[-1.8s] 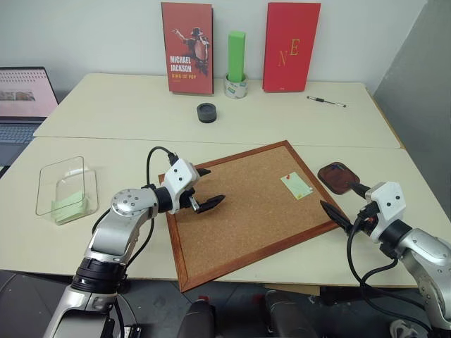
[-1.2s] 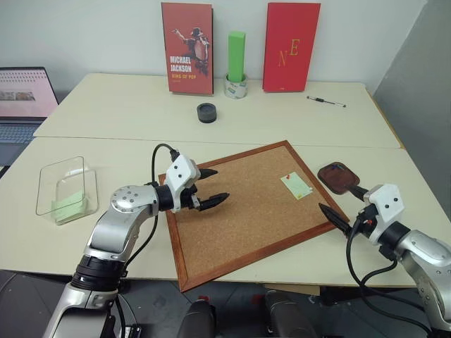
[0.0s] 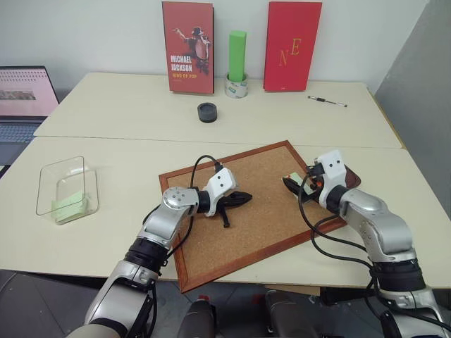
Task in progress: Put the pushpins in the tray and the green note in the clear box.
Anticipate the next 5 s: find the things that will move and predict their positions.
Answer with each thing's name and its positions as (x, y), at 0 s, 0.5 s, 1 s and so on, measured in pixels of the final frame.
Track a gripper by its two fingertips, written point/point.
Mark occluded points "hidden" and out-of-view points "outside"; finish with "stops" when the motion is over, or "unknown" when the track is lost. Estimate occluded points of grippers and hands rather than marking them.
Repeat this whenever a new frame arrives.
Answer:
red pushpin: (288, 177) (288, 177) (288, 177) (287, 173) (301, 172) (327, 175) hidden (336, 175) stops
right gripper: (282, 177)/(303, 166) (283, 176)/(297, 170) (285, 176)/(291, 173) (284, 172)/(287, 170) (298, 172)/(301, 170) (325, 176)/(328, 174) (334, 179)/(337, 176) (329, 177)/(342, 169) (305, 191)/(326, 180) (305, 190)/(320, 183) (306, 189)/(313, 186)

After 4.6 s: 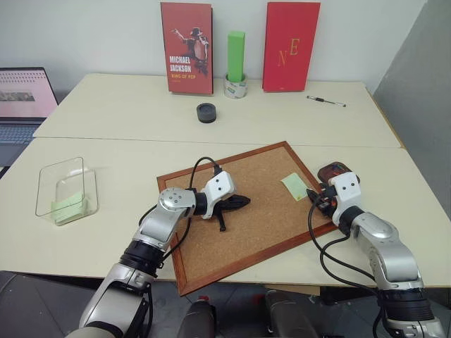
white pushpin: (310, 190) (310, 190) (315, 182) hidden (339, 177) (340, 176) (340, 176) (340, 176) (340, 176) (340, 176) hidden
yellow pushpin: (300, 197) (300, 197) (299, 198) (299, 198) (299, 198) (299, 198) (299, 198) (299, 198) (299, 198) (299, 190) (300, 172)
green paper note: (297, 186) (297, 186) (296, 187) (296, 187) (296, 187) (296, 187) (296, 187) (296, 187) (296, 187) (296, 182) (296, 170)
right gripper: (306, 189)/(319, 183) (306, 189)/(311, 187) (313, 182)/(316, 180) (337, 181)/(340, 179) (335, 179)/(341, 176) (325, 182)/(340, 174) (302, 197)/(318, 187) (300, 198)/(311, 191) (297, 199)/(303, 195) (296, 192)/(300, 189) (297, 174)/(301, 171)

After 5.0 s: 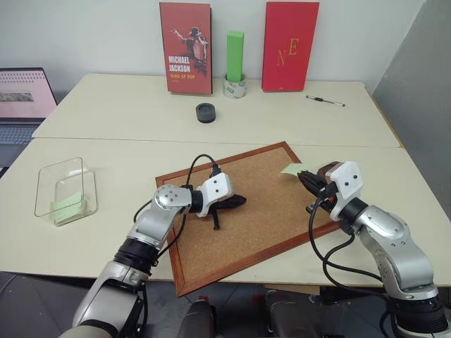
yellow pushpin: (300, 172) (294, 161) (290, 155) (283, 152) (281, 153) (280, 152) (296, 141) (331, 167) (337, 176) (335, 175) hidden
green paper note: (296, 170) (290, 158) (285, 153) (278, 150) (277, 151) (275, 152) (274, 156) (270, 159) (267, 161) (265, 161) (182, 151)
left gripper: (246, 199)/(247, 201) (250, 159)/(253, 181) (259, 145)/(262, 176) (271, 139)/(274, 171) (277, 145)/(278, 163) (277, 150)/(277, 156) (274, 156)/(274, 159) (269, 160)/(269, 163) (267, 162)/(267, 164) (264, 162)/(264, 165) (185, 149)/(185, 151)
right gripper: (297, 174)/(301, 171) (292, 163)/(296, 161) (288, 157)/(291, 154) (281, 154)/(285, 151) (279, 155)/(282, 152) (278, 154)/(282, 152) (293, 143)/(297, 140) (328, 169)/(331, 167) (334, 177)/(338, 175) (325, 177)/(340, 165) (259, 165)/(273, 144)

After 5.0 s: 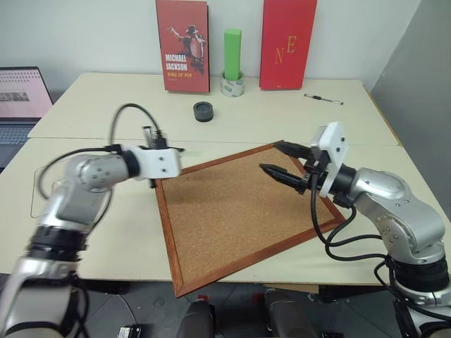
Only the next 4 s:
green paper note: (182, 151) (131, 160) (81, 169) (40, 175) (40, 171) (48, 165) (45, 170) (59, 184) (69, 192)
left gripper: (185, 149)/(185, 151) (133, 160)/(133, 162) (81, 170)/(81, 173) (36, 174)/(42, 186) (34, 168)/(58, 204) (41, 164)/(64, 196) (39, 171)/(68, 204) (41, 184)/(68, 210) (47, 188)/(73, 210)
right gripper: (259, 165)/(273, 144) (246, 173)/(257, 152) (233, 182)/(241, 159) (223, 189)/(228, 165) (222, 189)/(227, 165) (223, 182)/(229, 159) (225, 178)/(231, 156) (225, 176)/(232, 153) (225, 174)/(233, 151)

